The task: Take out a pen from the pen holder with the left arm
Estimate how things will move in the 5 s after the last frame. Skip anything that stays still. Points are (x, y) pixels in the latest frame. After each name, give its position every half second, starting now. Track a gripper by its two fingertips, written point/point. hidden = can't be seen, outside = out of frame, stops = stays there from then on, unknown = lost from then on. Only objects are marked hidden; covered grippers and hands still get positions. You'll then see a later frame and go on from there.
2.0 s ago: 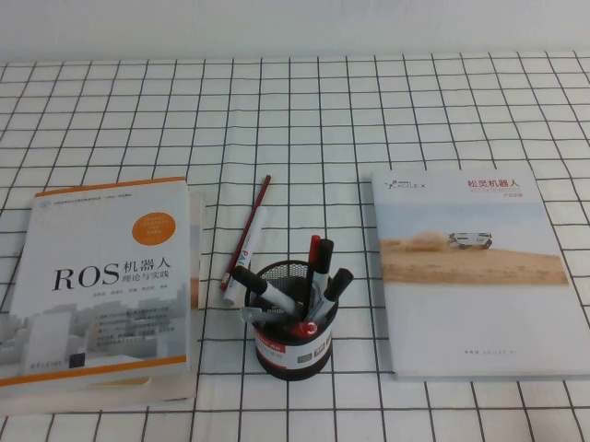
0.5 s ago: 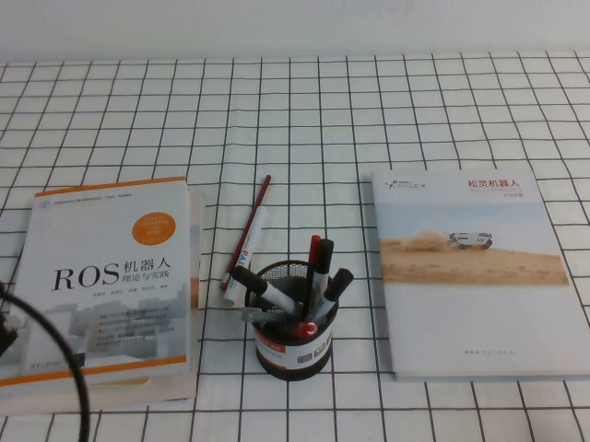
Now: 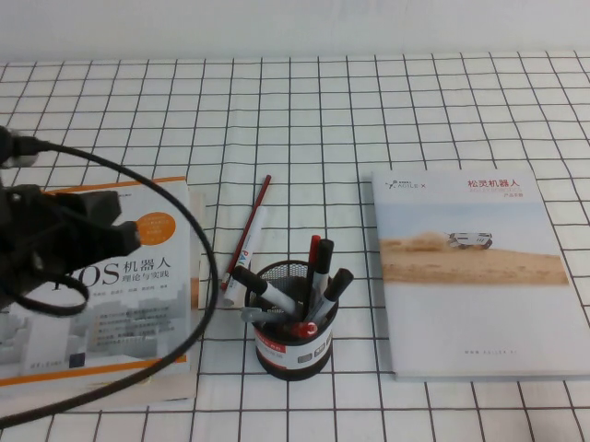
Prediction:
black robot gripper: (118, 201)/(138, 234) (149, 218)/(178, 234) (181, 235)/(217, 234) (204, 244)/(241, 237) (222, 247)/(253, 242) (240, 250)/(266, 247) (244, 250)/(264, 249) (246, 249)/(264, 249) (219, 231)/(252, 229) (228, 242)/(270, 243) (242, 257)/(278, 260)

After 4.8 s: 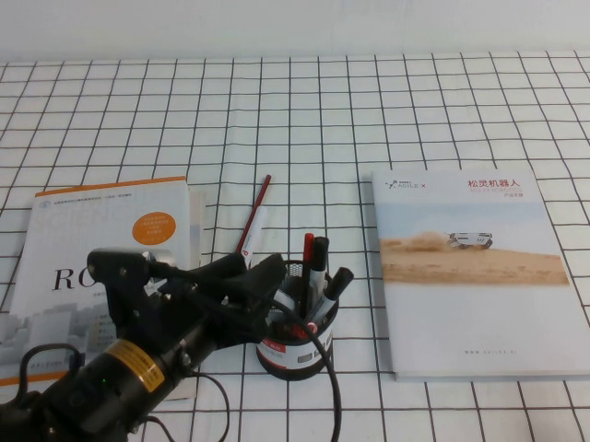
white marker with black cap: (276, 295) (275, 294) (276, 288) (273, 279) (256, 226) (238, 165) (232, 175) (229, 203) (229, 225) (236, 225) (234, 225)
black robot gripper: (240, 258)/(280, 260) (246, 257)/(275, 260) (246, 248)/(268, 250) (238, 233)/(256, 236) (236, 165)/(255, 182) (244, 89)/(263, 123) (245, 104)/(262, 130) (244, 142)/(259, 154) (249, 171)/(265, 168) (266, 158)/(293, 141) (221, 106)/(257, 112)

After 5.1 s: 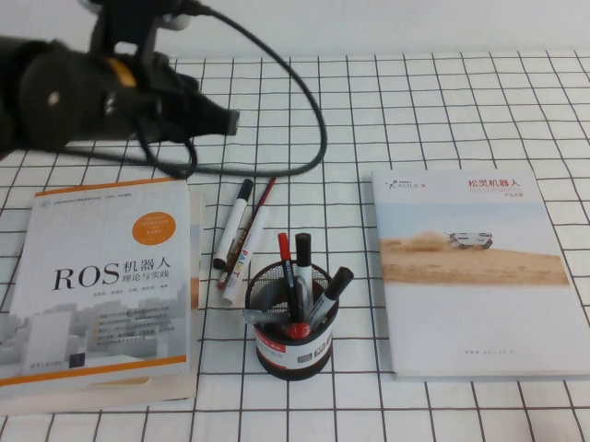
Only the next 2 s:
black robot gripper: (197, 90)/(237, 122) (88, 202)/(100, 277) (70, 274)/(86, 372) outside outside

